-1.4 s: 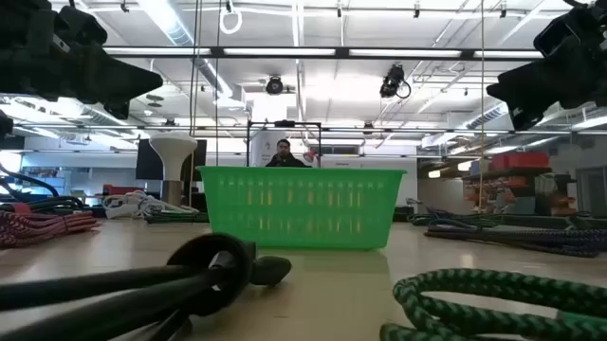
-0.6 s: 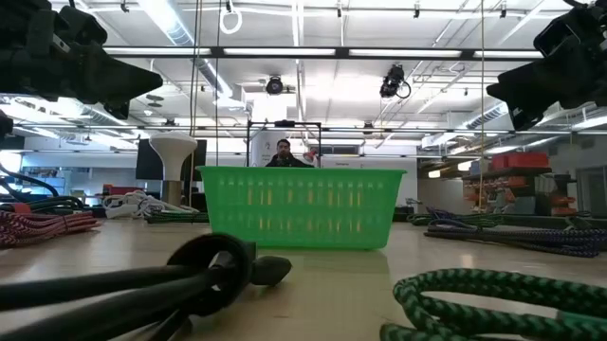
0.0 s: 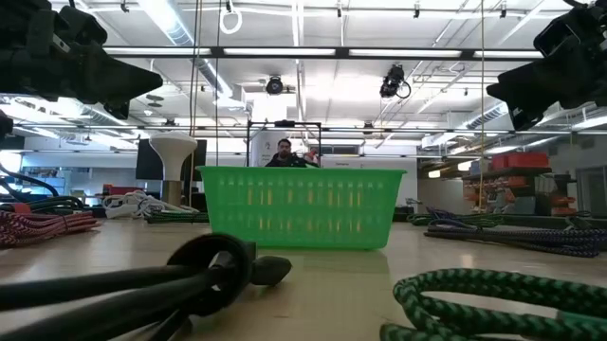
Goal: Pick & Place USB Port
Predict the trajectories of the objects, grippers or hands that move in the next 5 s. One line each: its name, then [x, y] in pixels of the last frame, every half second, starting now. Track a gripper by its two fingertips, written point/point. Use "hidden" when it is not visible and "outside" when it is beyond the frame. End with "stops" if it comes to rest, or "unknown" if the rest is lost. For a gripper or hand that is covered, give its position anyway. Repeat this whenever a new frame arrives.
robot's left gripper: [161, 83]/[159, 80] [161, 83]/[159, 80] [160, 81]/[157, 78] [164, 85]/[162, 83] [166, 86]/[166, 84] [167, 85]/[167, 84] [184, 100]/[188, 101] [201, 171]/[202, 174] [203, 202]/[203, 206] [195, 220]/[195, 223] [195, 221]/[195, 221]
robot's right gripper: [498, 81]/[488, 91] [498, 81]/[488, 91] [498, 81]/[488, 91] [499, 85]/[489, 93] [499, 22]/[488, 34] [481, 27]/[477, 38] [472, 48]/[471, 57] [465, 59]/[464, 67] stops

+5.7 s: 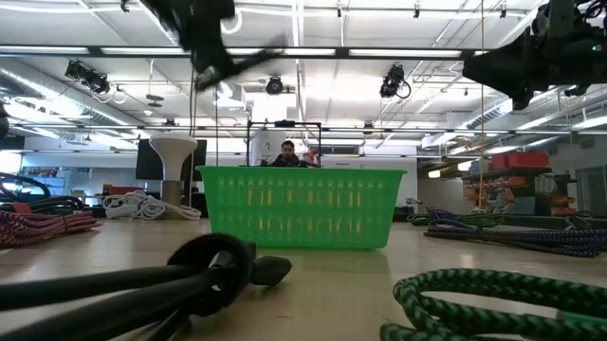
green braided cable: [241, 64] [260, 36] [277, 61] [293, 99] [306, 139] [307, 190] [303, 224] stops
robot's left gripper: [238, 68]/[238, 67] [261, 30]/[261, 27] [299, 72]/[298, 69] [298, 142]/[298, 142] [307, 151]/[307, 150] [305, 165]/[308, 162] [304, 162]/[307, 160] [284, 158]/[288, 157] [270, 175]/[285, 166] [274, 206]/[291, 196] [284, 209]/[301, 198]

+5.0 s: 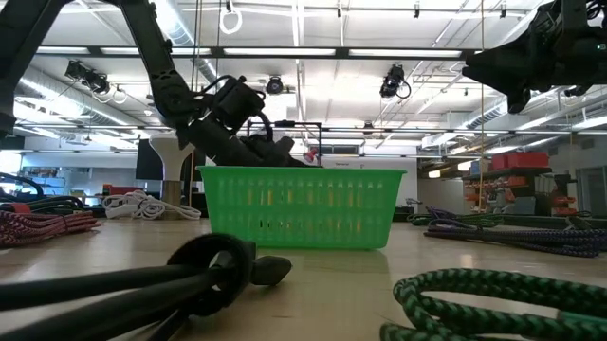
black cable bundle: hidden hidden hidden hidden [330, 81] [335, 73] [344, 60] [353, 48] [360, 46] [366, 52] [360, 89]
robot's left gripper: [284, 209]/[301, 198] [286, 210]/[298, 202] [286, 211]/[296, 206] [290, 209]/[290, 208] [313, 134]/[313, 133] [348, 35]/[348, 35] [357, 29]/[357, 28] [356, 37]/[356, 36] [341, 26]/[341, 24] [292, 68]/[293, 66] [258, 103]/[258, 102]
robot's right gripper: [464, 63]/[462, 71] [464, 63]/[462, 71] [464, 63]/[462, 71] [464, 63]/[462, 71] [460, 47]/[456, 57] [405, 34]/[403, 44] [365, 19]/[365, 39] [357, 33]/[357, 35] [362, 30]/[362, 32] [369, 39]/[369, 41] [338, 66]/[337, 69]

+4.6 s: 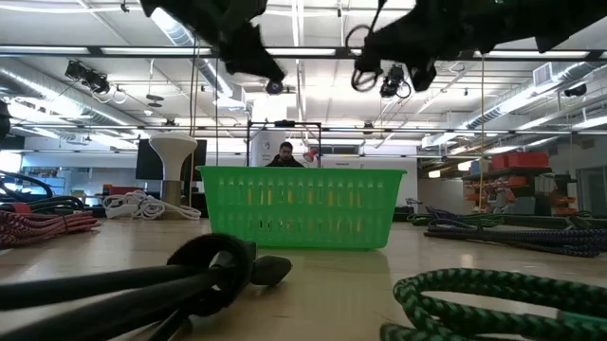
black cable bundle: [367, 53] [359, 99] [350, 144] [341, 189] [303, 203] stops
purple braided cable: [518, 240] [518, 240] [518, 240] [518, 240] [518, 240] [518, 240] [518, 240] [513, 238] [513, 230] [461, 139] [406, 28]
robot's left gripper: [280, 79]/[281, 77] [257, 104]/[258, 102] [247, 113]/[249, 111] [246, 114]/[247, 112] [246, 114]/[247, 113] [245, 115]/[247, 113] [246, 114]/[247, 113] [246, 114]/[247, 113] [246, 114]/[247, 113] [249, 112]/[250, 110] [290, 62]/[290, 56]
robot's right gripper: [366, 47]/[365, 49] [335, 82]/[334, 85] [336, 121]/[336, 122] [333, 126]/[335, 134] [333, 127]/[338, 134] [454, 165]/[456, 170] [477, 210]/[481, 208] [480, 241]/[485, 237] [490, 239]/[490, 239] [445, 146]/[445, 146] [382, 2]/[382, 2]

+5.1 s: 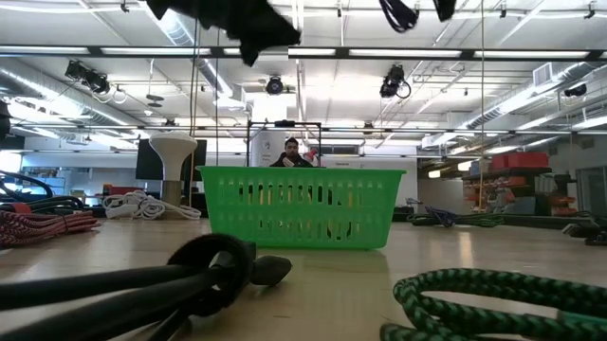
purple braided cable: [396, 6] [364, 3] [337, 2] [327, 4] [327, 6] [319, 10] [303, 27] [289, 115] [298, 152] [300, 166] [303, 179]
robot's left gripper: [300, 39]/[300, 32] outside outside outside outside [329, 2]/[329, 0] [309, 46]/[309, 45] [284, 131]/[284, 131] [286, 176]/[286, 176] stops
robot's right gripper: outside outside outside outside outside outside [345, 4]/[348, 17] [348, 11]/[351, 24] stops

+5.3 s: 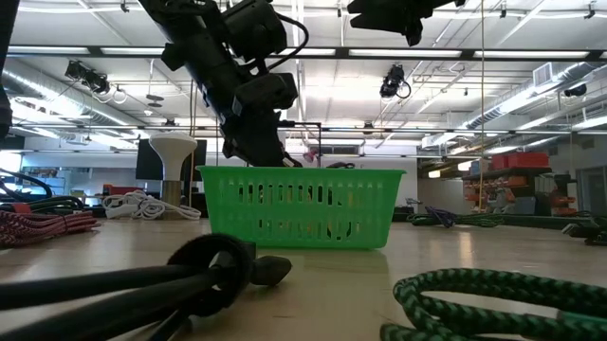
red braided cable: [44, 227] [44, 227] [44, 227] [44, 227] [44, 227] [99, 168] [168, 94] [230, 32] [267, 22] [305, 12] [316, 10]
robot's left gripper: [282, 179]/[285, 176] [242, 167]/[240, 164] [78, 159]/[50, 154] [68, 161]/[31, 159] [67, 216]/[31, 218] [59, 238]/[47, 239] [149, 180]/[145, 181] outside outside outside outside
robot's right gripper: [348, 11]/[351, 24] [352, 24]/[355, 36] [353, 28]/[356, 40] [353, 27]/[356, 40] [354, 23]/[356, 37] [354, 22]/[356, 36] [354, 22]/[356, 36] outside/[347, 15] outside outside outside

